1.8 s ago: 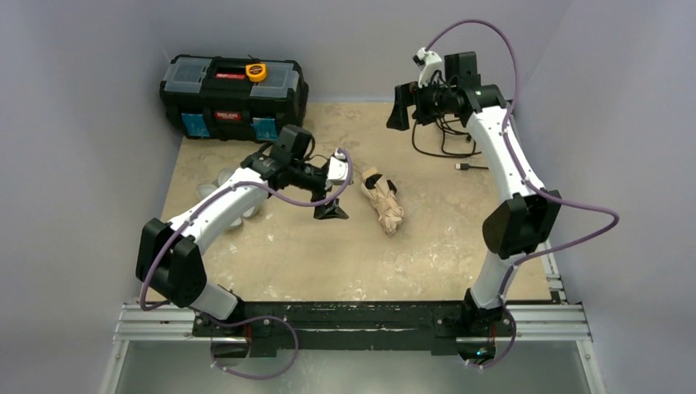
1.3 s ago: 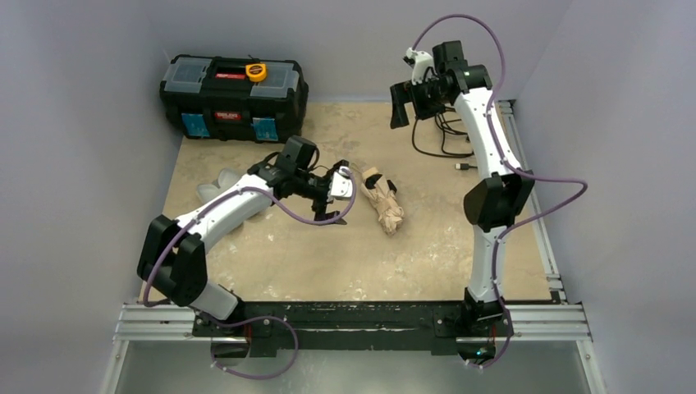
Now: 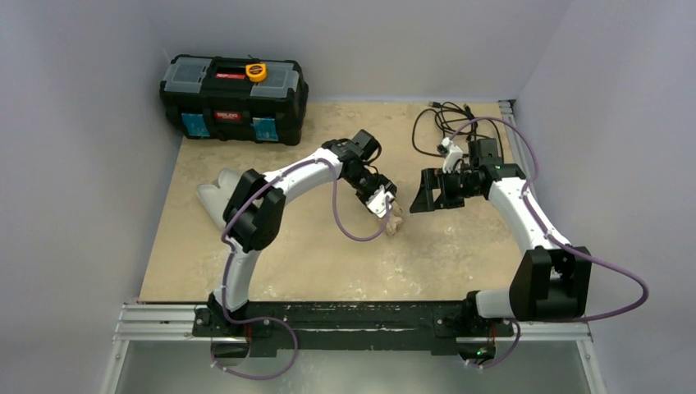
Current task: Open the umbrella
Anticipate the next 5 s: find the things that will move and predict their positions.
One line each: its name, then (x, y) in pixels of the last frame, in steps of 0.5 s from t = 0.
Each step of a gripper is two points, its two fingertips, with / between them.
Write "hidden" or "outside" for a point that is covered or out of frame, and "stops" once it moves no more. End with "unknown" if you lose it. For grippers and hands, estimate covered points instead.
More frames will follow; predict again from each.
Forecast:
beige folding umbrella with black lining: (382, 200) (380, 209) (377, 217) (376, 221) stops
robot's left gripper: (395, 199)/(387, 208) (386, 210)/(386, 210) (378, 222)/(378, 222) (379, 224)/(379, 224) (376, 226)/(374, 229) (372, 226)/(372, 226) (345, 254)/(345, 254) (368, 215)/(361, 229) (375, 224)/(372, 230) (376, 227)/(376, 227) (361, 255)/(361, 255)
robot's right gripper: (410, 209)/(429, 207) (409, 211)/(428, 210) (382, 209)/(398, 211) (363, 204)/(376, 207) (370, 209)/(371, 210) (366, 211)/(368, 210) stops

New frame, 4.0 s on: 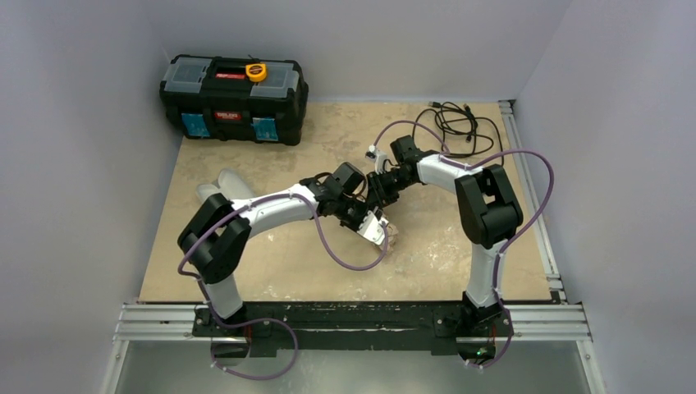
beige folding umbrella with black lining: (374, 223) (375, 224) (376, 225) (377, 225) (377, 225) (377, 225) (378, 227) (377, 230) (374, 234) (371, 233) (367, 239)
robot's left gripper: (375, 224)/(372, 229) (376, 227)/(376, 227) (361, 255)/(361, 255) (366, 236)/(360, 246) (378, 226)/(375, 231) (375, 232)/(372, 238) (377, 234)/(376, 236) (373, 256)/(373, 256) (363, 263)/(363, 263) (355, 245)/(347, 263) (295, 159)/(317, 183)
robot's right gripper: (365, 213)/(366, 212) (365, 213)/(366, 212) (365, 214)/(367, 213) (366, 217)/(367, 216) (366, 218)/(367, 217) (366, 218)/(367, 217) (367, 218)/(368, 217) (366, 222)/(367, 221) (363, 205)/(374, 201) (387, 195)/(403, 193) (360, 225)/(382, 215)

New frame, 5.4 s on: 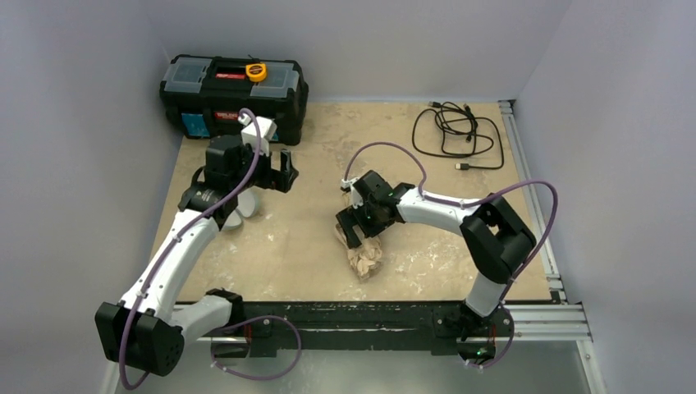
beige folding umbrella with black lining: (360, 246) (368, 235) (378, 215) (375, 223) (372, 231) (371, 226) (377, 218) (382, 209) (386, 214) (387, 229) (382, 239)
robot's left gripper: (267, 163)/(296, 172) (270, 166)/(295, 175) (303, 166)/(309, 200) (330, 182)/(322, 214) (338, 193)/(326, 220) (347, 208)/(334, 230) (318, 200)/(315, 208) (252, 165)/(251, 172) (246, 131)/(245, 163) (328, 188)/(318, 217) (357, 205)/(350, 224)
robot's right gripper: (349, 246)/(371, 233) (361, 234)/(363, 231) (366, 195)/(367, 190) (362, 229)/(361, 224) (360, 234)/(359, 230) (356, 230)/(355, 225) (362, 232)/(362, 228) (388, 217)/(389, 212) (397, 227)/(398, 223) (387, 228)/(389, 215) (426, 180)/(442, 167)

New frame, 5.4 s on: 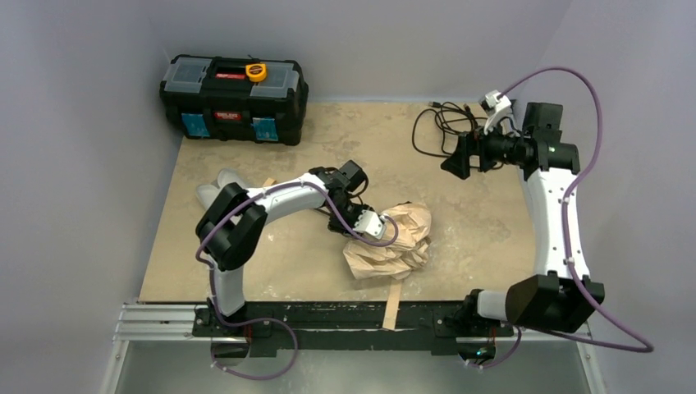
beige folding umbrella with black lining: (382, 238) (382, 238) (382, 238) (397, 169) (412, 99) (425, 55) (420, 40) (409, 46) (382, 73) (365, 104) (357, 106)
robot's left gripper: (354, 227)/(349, 236) (369, 215)/(364, 228) (353, 221)/(347, 237) (380, 210)/(380, 211) (391, 107)/(391, 107) (406, 81)/(406, 81) (411, 64)/(412, 64) (336, 89)/(356, 116) (377, 134)/(367, 165) (387, 143)/(385, 145) (380, 101)/(380, 102)
robot's right gripper: (440, 164)/(462, 151) (449, 131)/(476, 123) (446, 136)/(471, 127) (452, 105)/(475, 100) (470, 97)/(498, 79) (402, 158)/(418, 152) (369, 138)/(376, 136) (383, 158)/(383, 157) (377, 187)/(377, 187) (376, 202)/(376, 202) (452, 71)/(459, 68)

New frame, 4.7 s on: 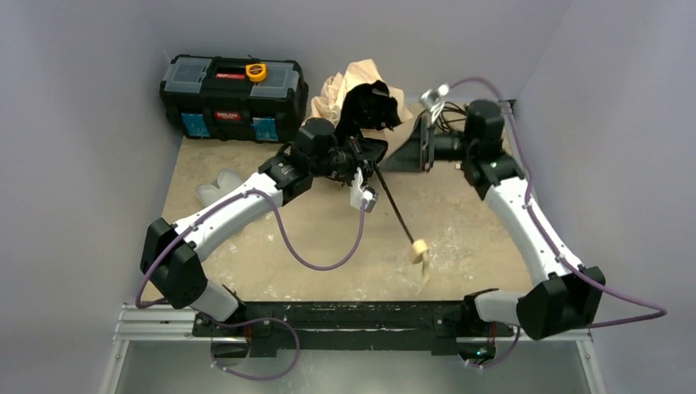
beige folding umbrella with black lining: (364, 118) (350, 96) (358, 186) (362, 200) (364, 203) (362, 193) (353, 190) (348, 202) (364, 202) (371, 204) (370, 215)
robot's left gripper: (382, 148)/(382, 149) outside (385, 112)/(385, 112) (397, 130)/(398, 130) (403, 146)/(403, 147) (386, 161)/(388, 172) (369, 153)/(375, 181) (359, 160)/(365, 189) (371, 152)/(377, 182) (330, 166)/(341, 192) (363, 147)/(367, 177)
robot's right gripper: (382, 165)/(382, 168) (461, 70)/(473, 65) (438, 93)/(456, 79) (401, 106)/(420, 89) (396, 78)/(398, 77) (409, 47)/(409, 47) (408, 41)/(408, 41) (408, 66)/(408, 66) (405, 72)/(405, 72) (410, 67)/(410, 67) (403, 86)/(403, 86)

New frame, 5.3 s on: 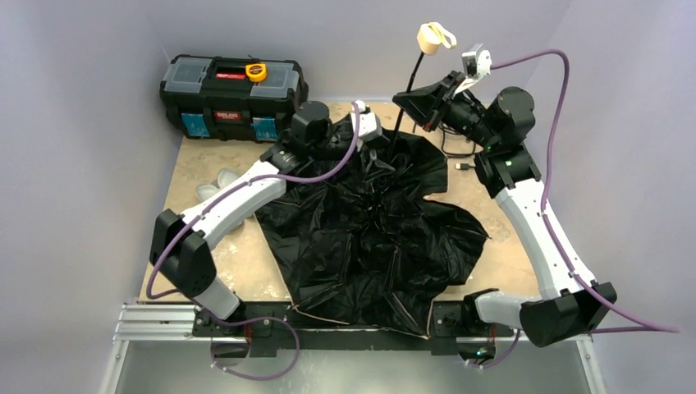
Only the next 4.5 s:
beige folding umbrella with black lining: (369, 222) (352, 216) (351, 216) (348, 216) (359, 201) (369, 171) (367, 126) (364, 129) (383, 163) (393, 181)
robot's left gripper: (389, 143)/(394, 167) (373, 158)/(373, 159) (373, 160)/(373, 161) (361, 157)/(362, 158) (365, 163)/(365, 165) (377, 155)/(377, 157) (392, 153)/(392, 155) (389, 142)/(389, 143) (395, 122)/(396, 124) (394, 112)/(395, 113)
robot's right gripper: (395, 96)/(395, 96) (419, 128)/(433, 112) (388, 184)/(391, 175) (382, 208)/(387, 191) (407, 199)/(415, 174) (402, 157)/(418, 148) (377, 151)/(388, 162) (398, 161)/(414, 151) (384, 139)/(398, 114) (381, 136)/(384, 129)

